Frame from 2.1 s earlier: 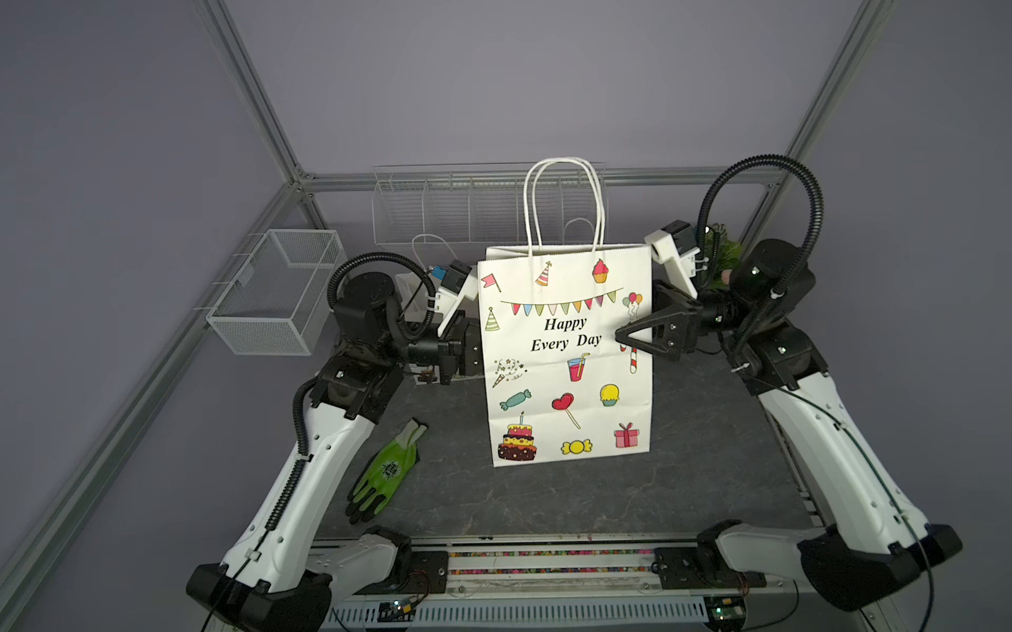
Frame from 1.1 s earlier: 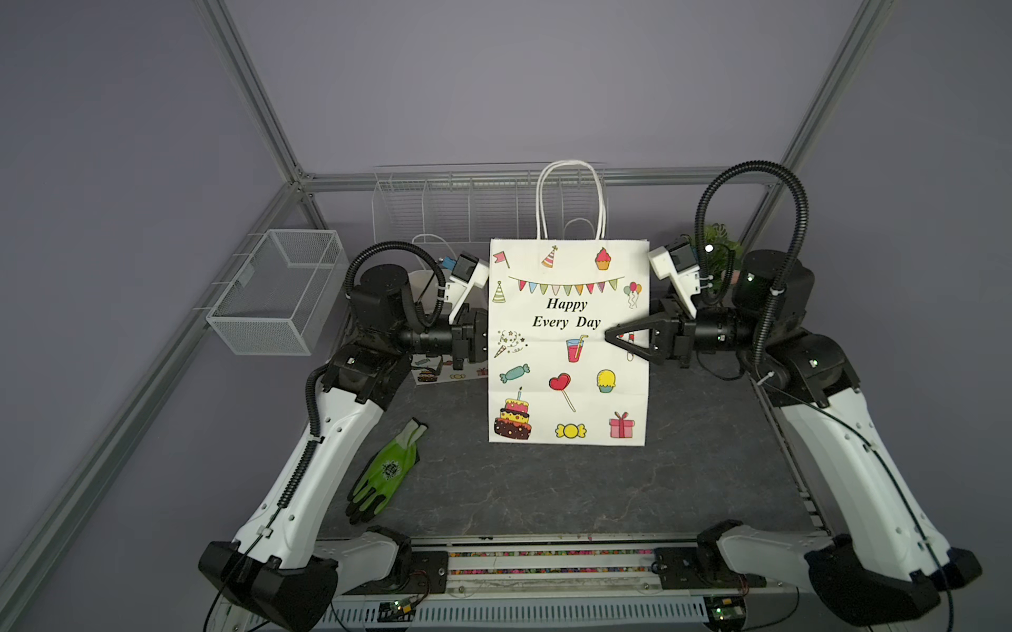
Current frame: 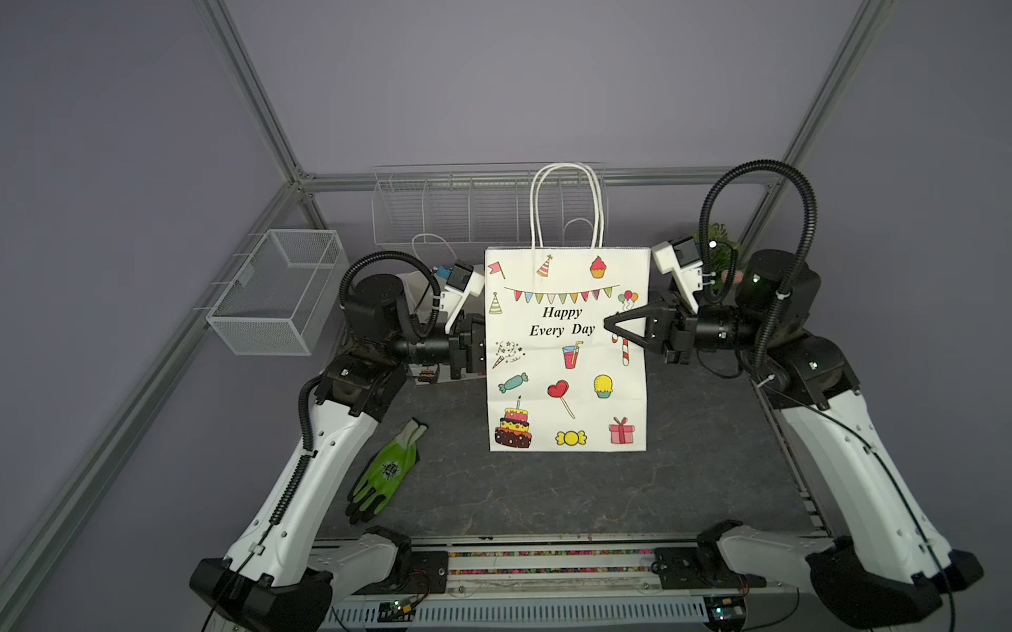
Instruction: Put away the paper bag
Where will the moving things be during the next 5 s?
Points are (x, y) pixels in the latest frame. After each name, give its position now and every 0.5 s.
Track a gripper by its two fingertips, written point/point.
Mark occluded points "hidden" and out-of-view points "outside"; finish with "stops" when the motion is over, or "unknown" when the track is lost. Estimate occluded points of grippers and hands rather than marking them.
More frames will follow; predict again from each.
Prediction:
white printed paper bag: (568, 344) (586, 343) (582, 337) (566, 329) (564, 327) (577, 329) stops
robot's left gripper: (523, 340)/(524, 345) (480, 304)/(494, 335) (448, 295)/(465, 337) (491, 288)/(506, 316) (526, 318)/(532, 329) (522, 328)/(534, 347) (532, 342)/(538, 355) (537, 353)/(537, 353) (535, 356)/(535, 356) (533, 356)/(533, 356) (530, 355)/(535, 379)
robot's right gripper: (604, 324)/(604, 324) (626, 324)/(626, 323) (625, 312)/(624, 311) (605, 307)/(604, 307) (601, 304)/(600, 303) (614, 304)/(614, 304) (617, 306)/(617, 306) (621, 329)/(614, 319) (615, 356)/(610, 343) (614, 355)/(613, 355) (614, 355)/(614, 354)

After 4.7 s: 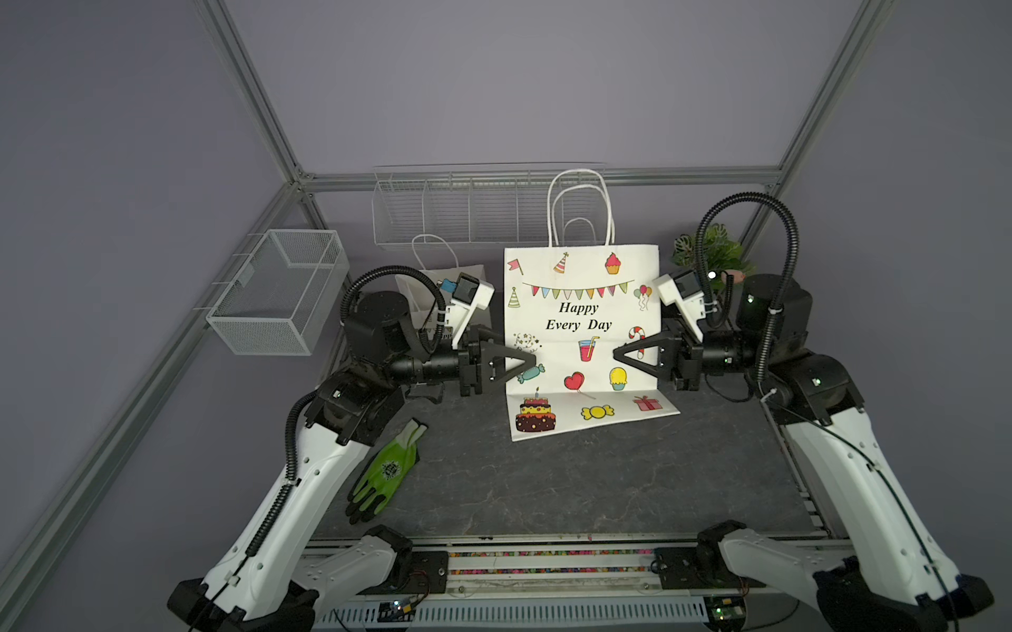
white printed paper bag: (584, 333) (584, 330) (584, 327) (584, 323) (589, 318) (593, 313) (595, 308) (592, 306) (586, 317) (585, 333) (588, 335)
robot's left gripper: (529, 349)/(534, 361) (532, 367)/(535, 383) (533, 377)/(533, 378) (532, 377)/(532, 377) (531, 376)/(531, 379) (504, 349)/(511, 383) (510, 356)/(515, 390) (531, 354)/(533, 388) (531, 363)/(532, 378) (531, 366)/(532, 367) (525, 372)/(525, 373)
robot's right gripper: (613, 355)/(613, 355) (615, 354)/(615, 353) (616, 354)/(616, 353) (618, 377)/(612, 361) (615, 369)/(615, 368) (620, 360)/(620, 360) (625, 349)/(625, 348) (622, 352)/(622, 352) (615, 360)/(614, 359) (615, 366)/(612, 359) (654, 385)/(642, 348)

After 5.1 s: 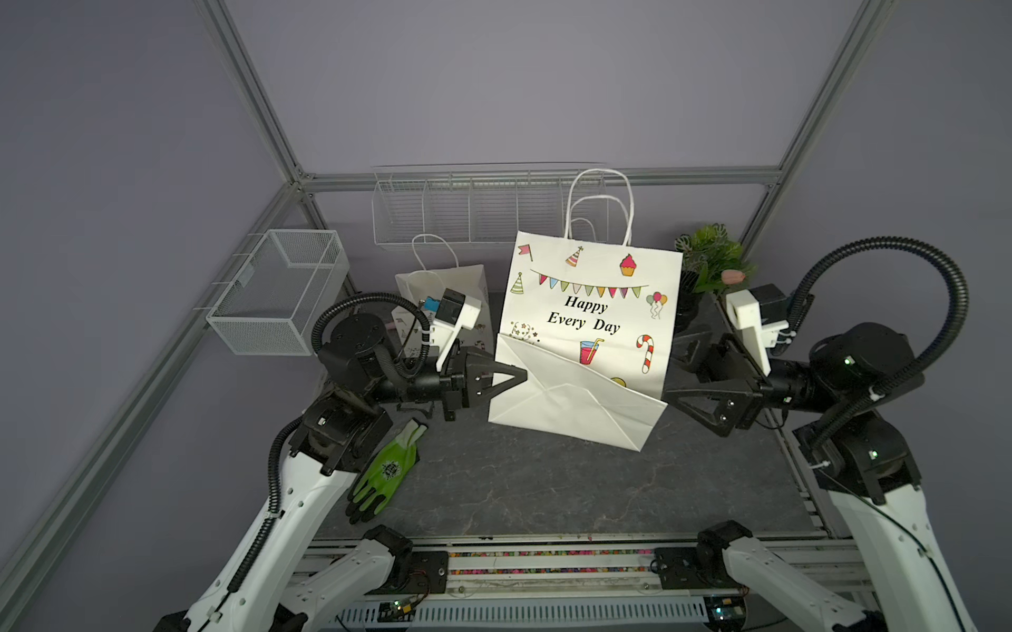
white printed paper bag: (588, 335) (587, 331) (587, 326) (590, 321) (580, 327) (576, 332) (577, 332) (581, 337) (591, 353) (631, 412) (634, 426)
robot's left gripper: (524, 373)/(524, 374) (527, 368)/(527, 368) (531, 362)/(531, 362) (531, 360)/(532, 362) (535, 351)/(537, 359) (536, 355)/(536, 356) (537, 357)/(537, 358) (537, 359)/(538, 360) (515, 347)/(538, 359) (486, 338)/(516, 349) (482, 338)/(511, 350)
robot's right gripper: (661, 390)/(646, 350) (649, 397)/(631, 358) (621, 373)/(618, 359) (619, 360)/(618, 358) (611, 359)/(611, 358) (611, 372)/(613, 356) (606, 363)/(607, 351) (599, 356)/(599, 355) (607, 361)/(608, 361) (640, 416)/(641, 415) (652, 431)/(653, 431)

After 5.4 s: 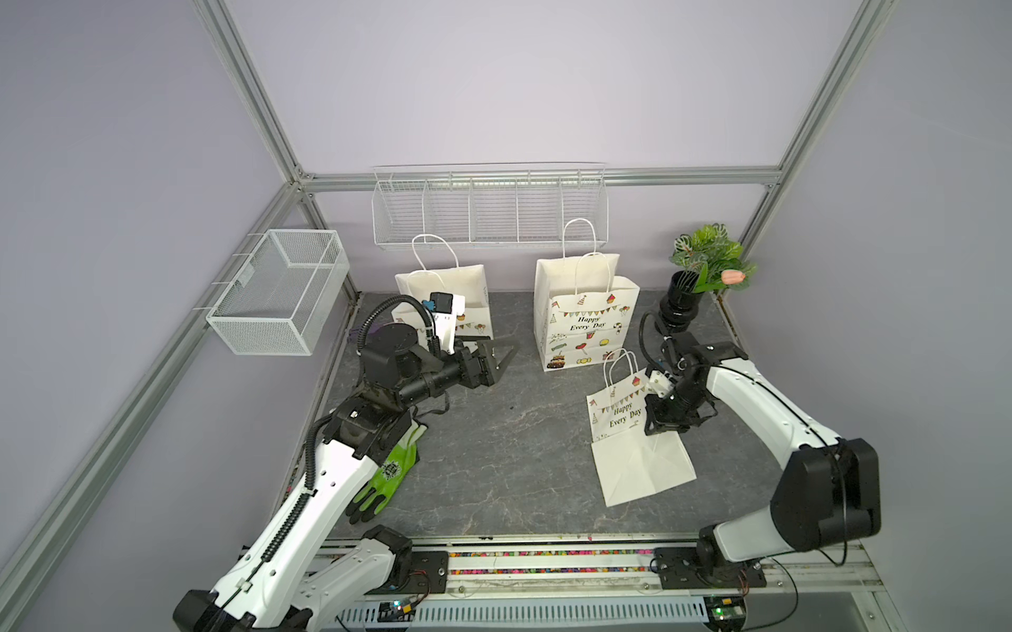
white printed paper bag: (584, 310) (584, 310) (584, 310) (584, 310) (584, 310) (585, 310) (590, 311) (600, 306) (609, 304) (604, 319) (605, 324)
robot's left gripper: (491, 339)/(518, 344) (488, 333)/(515, 338) (489, 333)/(517, 337) (510, 334)/(543, 342) (532, 313)/(561, 326) (554, 307)/(570, 314) (567, 313)/(567, 313) (565, 293)/(565, 293) (552, 310)/(552, 310) (533, 314)/(533, 314) (542, 315)/(542, 315)
robot's right gripper: (649, 432)/(659, 433) (663, 427)/(689, 427) (670, 412)/(714, 409) (645, 366)/(680, 365) (647, 357)/(680, 351) (650, 357)/(685, 349) (650, 357)/(685, 349) (650, 355)/(683, 349) (655, 345)/(684, 336) (633, 356)/(648, 343) (626, 361)/(640, 349)

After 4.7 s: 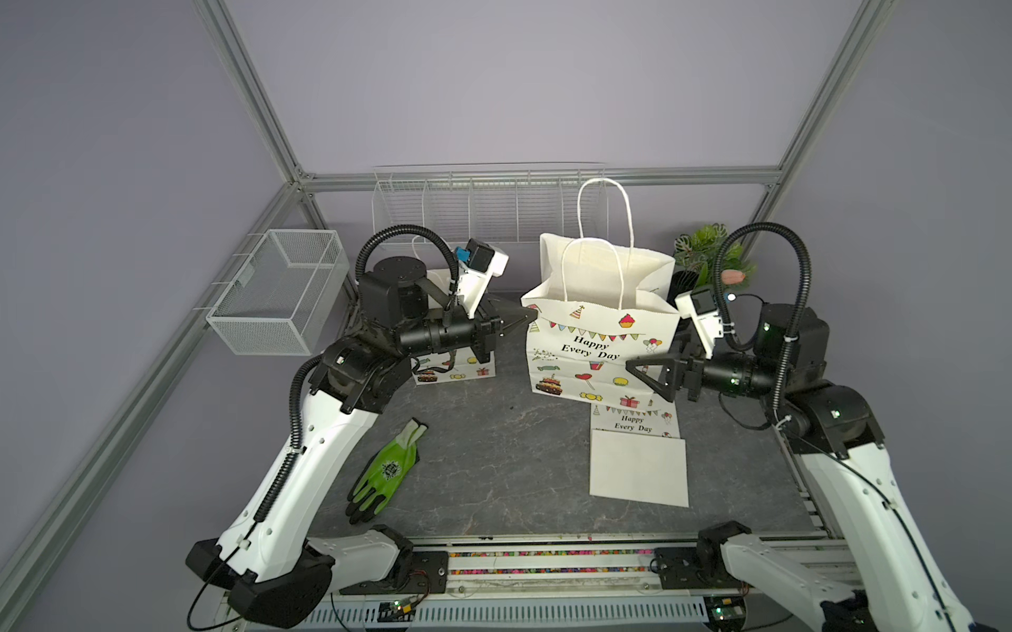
white printed paper bag: (602, 319) (607, 327) (607, 362) (611, 345) (613, 335) (613, 335) (613, 335) (613, 335) (612, 336) (610, 337) (606, 343)
robot's left gripper: (536, 314)/(536, 314) (542, 315)/(543, 315) (530, 301)/(553, 327) (494, 332)/(523, 359) (521, 343)/(540, 363) (530, 343)/(542, 365) (523, 376)/(535, 396) (540, 371)/(549, 393) (548, 371)/(558, 388) (536, 364)/(553, 387) (551, 348)/(560, 366)
robot's right gripper: (627, 364)/(641, 348) (636, 356)/(644, 349) (643, 348)/(644, 348) (650, 335)/(650, 335) (656, 320)/(656, 320) (657, 320)/(657, 319) (660, 315)/(660, 315) (657, 314)/(657, 314) (656, 316)/(656, 315) (658, 315)/(658, 314) (649, 323)/(649, 323)

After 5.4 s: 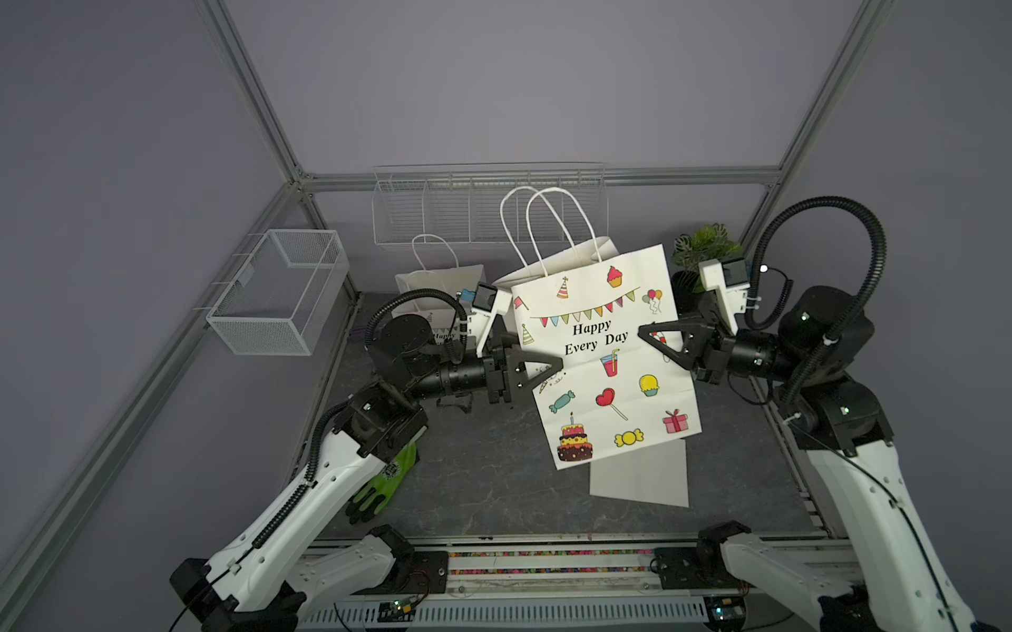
white printed paper bag: (602, 348) (601, 351) (600, 351) (592, 348) (576, 352) (570, 361) (575, 351) (565, 330) (555, 320) stops
robot's left gripper: (553, 351)/(561, 365) (547, 358)/(552, 367) (545, 356)/(550, 365) (547, 359)/(547, 359) (527, 362)/(527, 362) (519, 361)/(519, 361) (518, 336)/(518, 337) (500, 315)/(500, 315) stops
robot's right gripper: (638, 332)/(638, 331) (637, 333)/(637, 332) (641, 330)/(641, 330) (635, 339)/(635, 334) (660, 322)/(658, 308) (662, 316)/(659, 308) (644, 346)/(634, 329) (639, 350)/(630, 334) (631, 355)/(625, 339) (635, 356)/(634, 348) (606, 376)/(604, 366)

